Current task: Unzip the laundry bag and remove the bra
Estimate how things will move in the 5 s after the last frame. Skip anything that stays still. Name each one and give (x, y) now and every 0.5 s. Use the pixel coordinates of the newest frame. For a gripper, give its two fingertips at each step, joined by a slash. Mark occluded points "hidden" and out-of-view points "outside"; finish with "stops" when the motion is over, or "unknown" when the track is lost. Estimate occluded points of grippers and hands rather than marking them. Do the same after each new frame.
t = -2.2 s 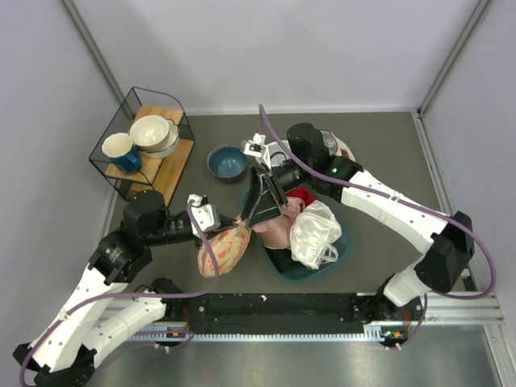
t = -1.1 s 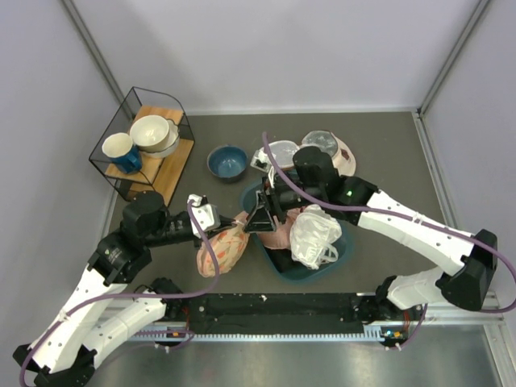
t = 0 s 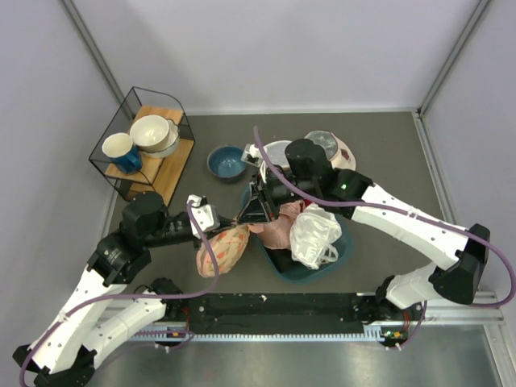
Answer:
peach patterned laundry bag: (223, 248) (223, 248) (223, 248) (222, 248) (220, 245) (217, 229) (214, 210) (222, 200) (257, 211) (254, 225) (255, 229)
robot's left gripper: (236, 224)/(236, 224) (236, 225)/(236, 225) (236, 225)/(236, 225) (235, 226)/(235, 226) (232, 223)/(232, 223) (213, 201)/(213, 201) (188, 174)/(188, 174) (181, 169)/(181, 169) (184, 175)/(215, 193) (241, 171)/(259, 198) (257, 184)/(269, 212)
robot's right gripper: (236, 222)/(237, 220) (236, 223)/(237, 221) (236, 223)/(236, 221) (236, 222)/(236, 222) (249, 224)/(249, 224) (243, 213)/(243, 213) (245, 186)/(245, 186) (273, 177)/(273, 177) (283, 181)/(283, 181) (281, 188)/(281, 188) (281, 190)/(281, 190)

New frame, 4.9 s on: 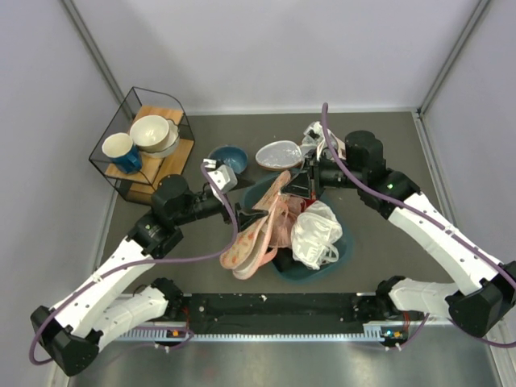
peach patterned laundry bag: (255, 229) (258, 230) (260, 230) (255, 229) (253, 236) (224, 232) (198, 231) stops
yellow bra: hidden hidden hidden hidden (252, 249) (222, 251) (199, 245) (194, 244) (195, 244) (195, 243) (220, 228)
robot's left gripper: (255, 183)/(268, 211) (266, 188)/(279, 211) (263, 188)/(278, 201) (268, 195)/(268, 195) (242, 201)/(242, 201) (205, 193)/(205, 193) (182, 189)/(182, 189) (179, 189)/(179, 189) (187, 189)/(187, 189) (185, 189)/(185, 189) (178, 189)/(178, 189)
robot's right gripper: (281, 189)/(281, 189) (279, 191)/(279, 191) (279, 189)/(279, 189) (280, 187)/(280, 187) (279, 186)/(279, 186) (244, 165)/(244, 165) (230, 172)/(236, 171) (225, 220)/(237, 215) (208, 230)/(221, 229) (215, 229)/(215, 229) (228, 218)/(228, 218)

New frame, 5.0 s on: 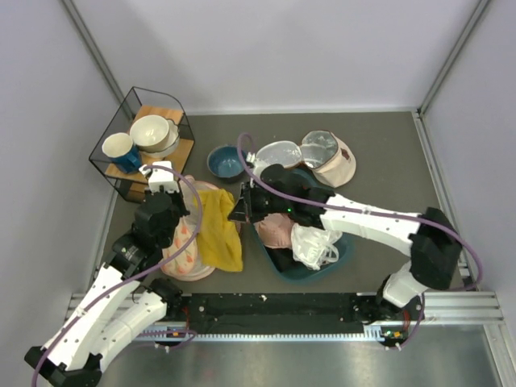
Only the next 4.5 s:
yellow bra: (218, 230) (264, 197) (270, 211) (286, 219) (292, 204) (293, 207) (293, 212) (294, 214) (296, 222) (297, 216)
white bra: (315, 235) (315, 235) (316, 238) (321, 243) (322, 236) stops
robot's left gripper: (178, 189)/(178, 189) (177, 189)/(177, 189) (181, 189)/(181, 189) (186, 186)/(186, 186) (188, 186)/(188, 186) (195, 188)/(195, 188) (199, 180)/(223, 183) (179, 171)/(206, 172) (173, 175)/(202, 175) (177, 182)/(208, 182)
robot's right gripper: (228, 218)/(228, 218) (276, 184)/(276, 184) (300, 203)/(300, 203) (310, 214)/(310, 214) (312, 193)/(312, 193) (305, 189)/(320, 188) (288, 209)/(300, 208) (288, 200)/(299, 198) (286, 227)/(297, 223) (289, 175)/(316, 172)

